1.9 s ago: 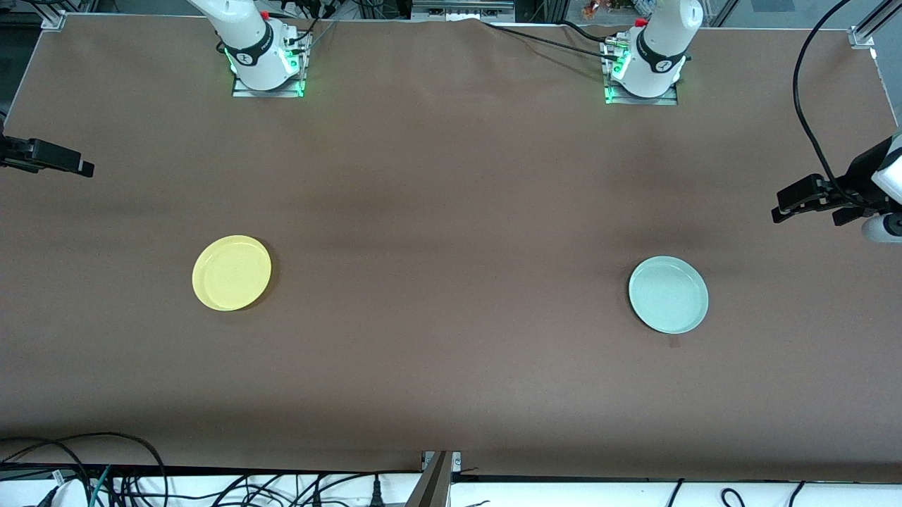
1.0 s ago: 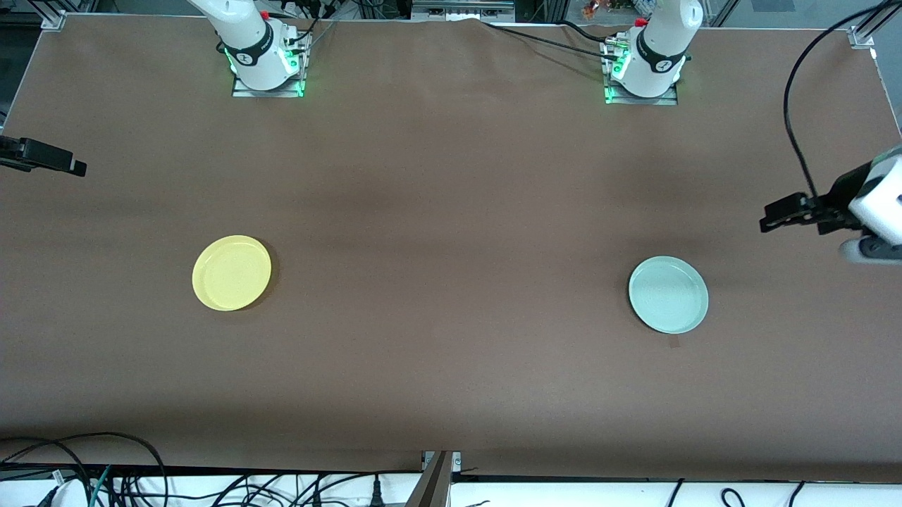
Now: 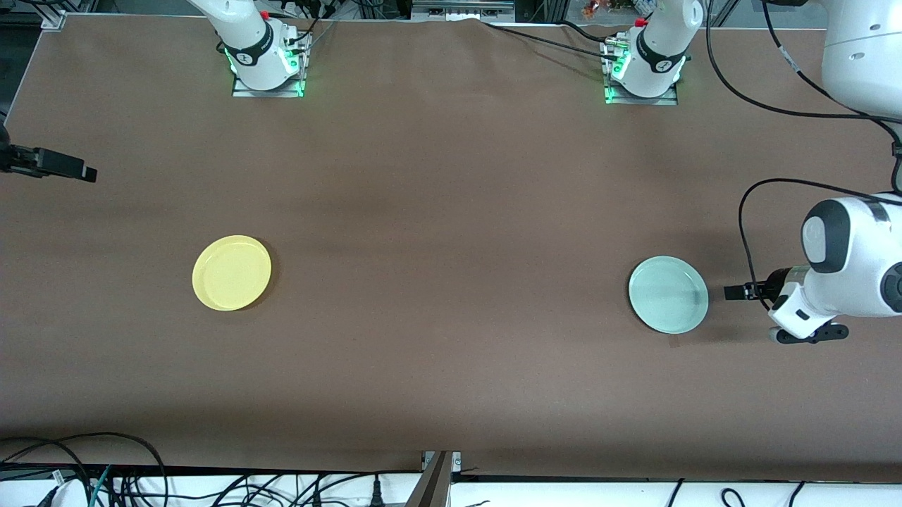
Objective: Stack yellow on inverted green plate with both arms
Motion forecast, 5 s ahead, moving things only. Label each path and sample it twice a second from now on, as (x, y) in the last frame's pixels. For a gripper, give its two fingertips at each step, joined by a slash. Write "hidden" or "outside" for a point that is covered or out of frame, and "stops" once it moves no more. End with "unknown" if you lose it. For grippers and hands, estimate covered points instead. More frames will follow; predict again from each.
pale green plate: (668, 294) (668, 294) (668, 294) (668, 294) (668, 294) (668, 295) (669, 300) (660, 304) (645, 308) (590, 299) (542, 279)
robot's left gripper: (728, 291)/(768, 287) (706, 298)/(740, 295) (705, 298)/(723, 296) (704, 297)/(719, 295) (700, 296)/(714, 294) (703, 295)/(710, 295) (706, 295)/(707, 295) (700, 300)/(701, 300) (691, 305)/(692, 305) (644, 298)/(645, 298) (564, 268)/(565, 268)
robot's right gripper: (43, 171)/(91, 176) (74, 199)/(121, 202) (81, 207)/(129, 211) (96, 214)/(142, 219) (104, 218)/(149, 222) (64, 210)/(112, 213) (10, 178)/(63, 180) (15, 180)/(68, 181) (17, 181)/(70, 182) (30, 190)/(81, 191) (66, 221)/(115, 222)

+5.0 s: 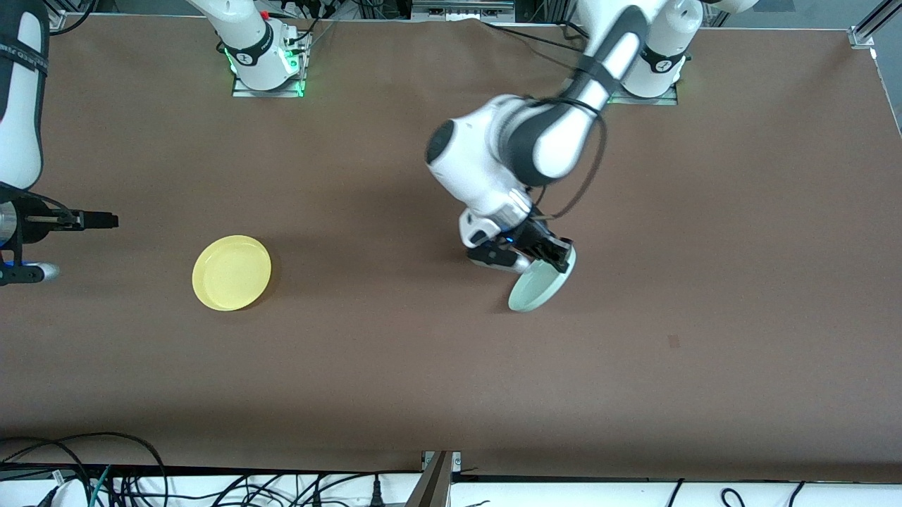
pale green plate: (543, 279) (504, 260) (481, 251) (466, 246) (460, 244) (456, 240) (448, 231) (438, 226) (434, 232) stops
robot's left gripper: (565, 268)/(566, 268) (506, 243)/(506, 243) (472, 224)/(472, 224) (463, 224)/(463, 223) (460, 222)/(460, 222) (452, 214)/(452, 214) (442, 208)/(444, 201) (420, 198)/(438, 186) (385, 203)/(416, 198) (381, 214)/(421, 205) (460, 259)/(501, 235)
robot's right gripper: (66, 221)/(114, 221) (98, 236)/(140, 237) (115, 255)/(154, 257) (133, 275)/(170, 277) (158, 292)/(194, 294) (175, 284)/(207, 287) (179, 274)/(210, 276) (179, 266)/(209, 268) (191, 266)/(204, 267) (198, 268)/(199, 268) (195, 274)/(195, 274)

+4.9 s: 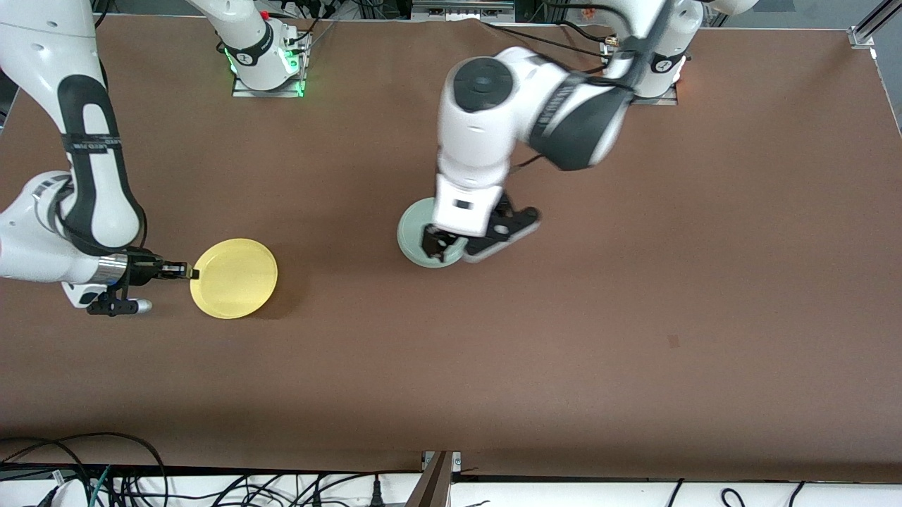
yellow plate: (234, 279) (288, 266) (339, 253) (377, 236) (415, 219) (428, 217) (430, 220) (432, 221) stops
robot's left gripper: (439, 256)/(480, 234) (588, 244)/(637, 224) (731, 178)/(789, 171) (740, 186)/(794, 180) (731, 197)/(780, 191) (737, 204)/(787, 197) stops
robot's right gripper: (196, 275)/(196, 275) (230, 267)/(231, 267) (304, 251)/(305, 251) (378, 223)/(379, 223) (390, 209)/(391, 209) (390, 214)/(391, 214) (394, 216)/(395, 216) (396, 217)/(396, 217) (401, 217)/(401, 217) (400, 220)/(401, 220) (397, 223)/(398, 223)

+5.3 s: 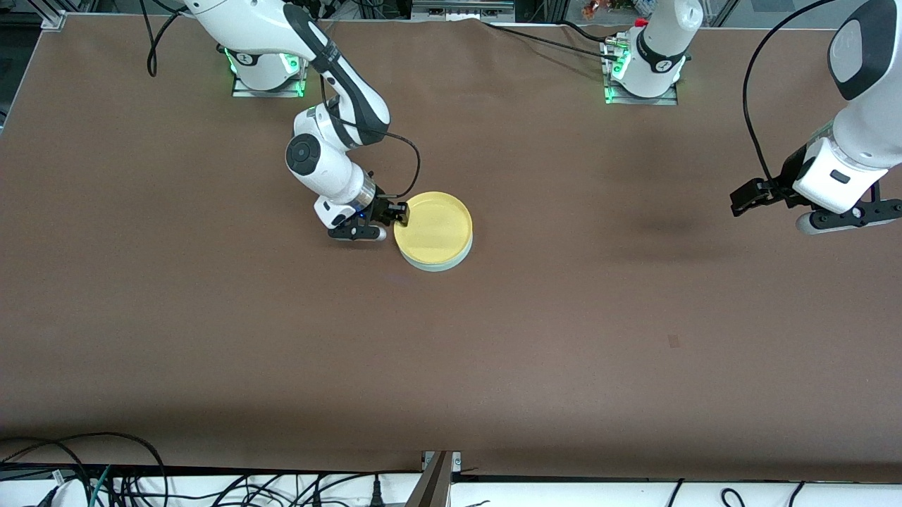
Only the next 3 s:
robot's right gripper: (390, 224)/(405, 224) (343, 229)/(380, 230) (235, 240)/(280, 240) (129, 218)/(178, 220) (52, 174)/(110, 177) (36, 146)/(92, 150) (42, 149)/(98, 153)

